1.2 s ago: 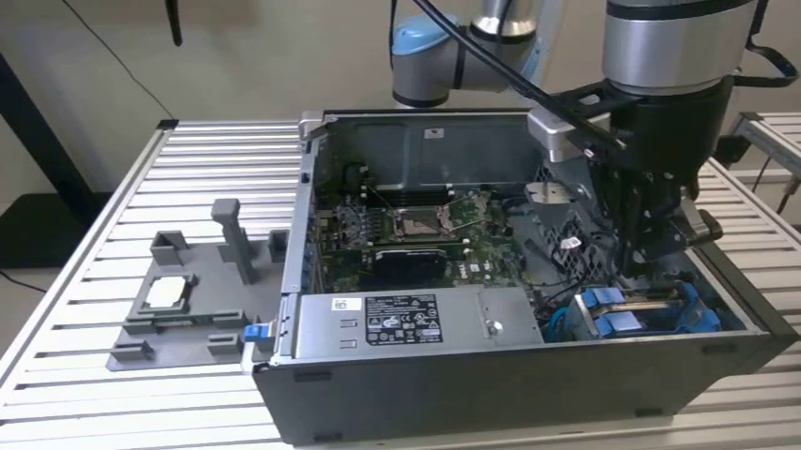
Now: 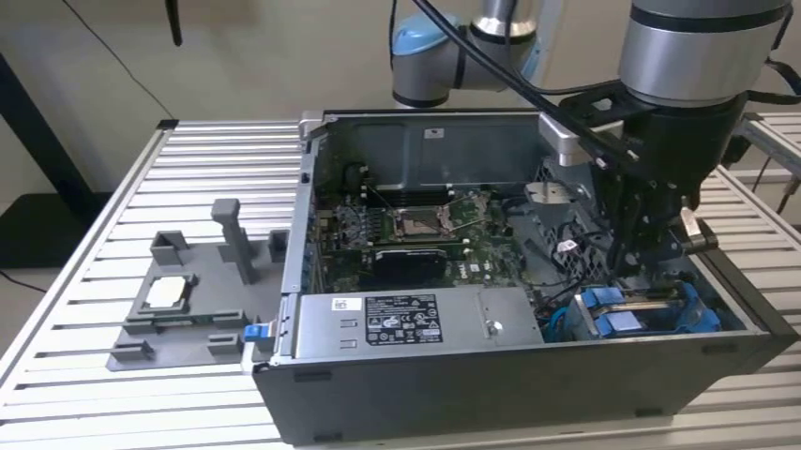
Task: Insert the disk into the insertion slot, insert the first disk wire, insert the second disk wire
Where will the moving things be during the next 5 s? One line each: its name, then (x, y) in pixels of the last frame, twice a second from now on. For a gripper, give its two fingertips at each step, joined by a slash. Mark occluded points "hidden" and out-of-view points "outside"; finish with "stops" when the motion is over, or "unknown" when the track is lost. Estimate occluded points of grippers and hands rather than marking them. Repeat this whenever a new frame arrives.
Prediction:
gripper: (618, 267)/(622, 271) (623, 268)/(626, 272) (628, 272)/(631, 277) (633, 280)/(636, 285) stops

